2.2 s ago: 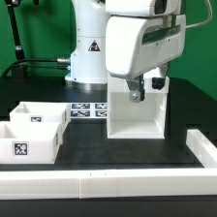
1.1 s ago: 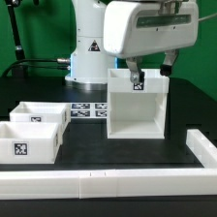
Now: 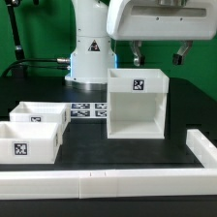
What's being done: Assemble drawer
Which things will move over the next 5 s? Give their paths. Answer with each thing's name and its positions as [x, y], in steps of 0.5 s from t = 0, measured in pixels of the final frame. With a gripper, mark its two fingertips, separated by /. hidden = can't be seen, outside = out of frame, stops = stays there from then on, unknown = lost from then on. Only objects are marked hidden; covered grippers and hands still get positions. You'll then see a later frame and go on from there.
white drawer housing: [138, 103] [138, 103] [138, 103] [138, 103] [137, 103] [137, 106] [137, 115] [138, 123] [136, 126] [131, 125] [137, 126]
gripper: [143, 64]/[175, 64] [145, 71]/[177, 70] [145, 73]/[177, 72] [146, 79]/[179, 77] [158, 80]/[168, 79] [162, 79]/[164, 79] [162, 80]/[164, 80] [167, 93]/[169, 92] [170, 97]/[172, 97] [165, 99]/[167, 99] [169, 101]/[172, 101]

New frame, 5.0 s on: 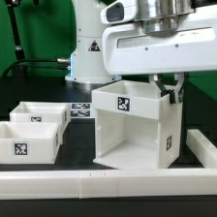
white drawer housing: [137, 126] [154, 125] [166, 127] [175, 131] [181, 134] stops
gripper: [169, 101]/[172, 101] [170, 103]/[172, 104] [173, 104]/[174, 104] [183, 109]/[184, 109] [192, 114]/[193, 115] [189, 112]/[197, 117] [183, 108]/[205, 118] [163, 83]/[190, 86] [135, 85]/[175, 82] [68, 93]/[108, 87] [62, 98]/[104, 91]

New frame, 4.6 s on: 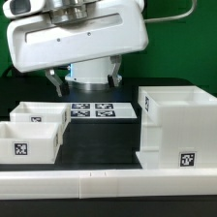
white drawer with knob: [27, 142] [27, 142] [27, 142] [27, 142] [27, 142] [27, 142] [30, 142] [32, 142] [35, 142] [50, 142] [58, 141]
gripper: [68, 93]/[109, 86] [55, 102]/[96, 96] [41, 116]/[81, 113] [44, 119]/[82, 116] [41, 139]/[78, 138] [44, 145]/[81, 145] [53, 145]/[72, 145] [61, 145]/[63, 145] [68, 142]/[71, 142] [77, 138]/[80, 138] [79, 134]/[81, 133]

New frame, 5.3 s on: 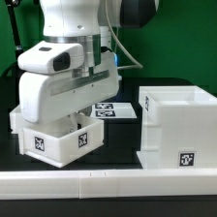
white drawer with knob: [62, 139] [75, 142] [79, 144] [93, 148] [107, 152] [115, 156] [115, 156] [120, 155] [127, 155] stops
gripper: [77, 132]/[79, 132] [76, 135]/[77, 134] [75, 137]/[75, 136] [95, 140]/[95, 139] [95, 144]/[95, 143] [104, 148]/[104, 147] [105, 149]/[104, 148] [115, 149]/[115, 148] stops

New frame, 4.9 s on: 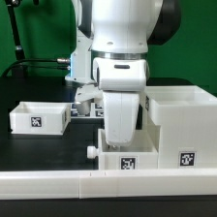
white drawer with knob: [126, 155] [126, 156] [127, 155] [127, 155] [126, 155] [126, 156] [125, 156] [127, 157] [129, 157] [132, 156] [131, 158]
gripper: [114, 149]/[114, 148] [113, 149]/[113, 148] [112, 149]/[112, 148] [115, 149]/[115, 148] [113, 149]/[113, 148] [113, 149]/[112, 148] [112, 149]/[112, 148] [114, 149]/[114, 147] [116, 149]/[116, 148] [118, 148]/[117, 147] [120, 144]/[117, 130]

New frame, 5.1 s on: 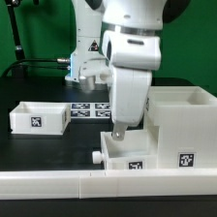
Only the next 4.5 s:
white drawer with knob: [131, 158] [131, 158] [131, 158] [131, 158] [138, 158] [146, 157] [155, 156] [162, 156] [169, 156] [172, 156]
gripper: [118, 139]/[115, 125] [85, 120]/[83, 105] [72, 134]/[70, 117] [64, 148]/[64, 129] [80, 151]/[79, 131] [97, 153]/[96, 132] [114, 151]/[114, 130] [128, 150]/[129, 129] [121, 149]/[124, 128] [90, 129]/[98, 112]

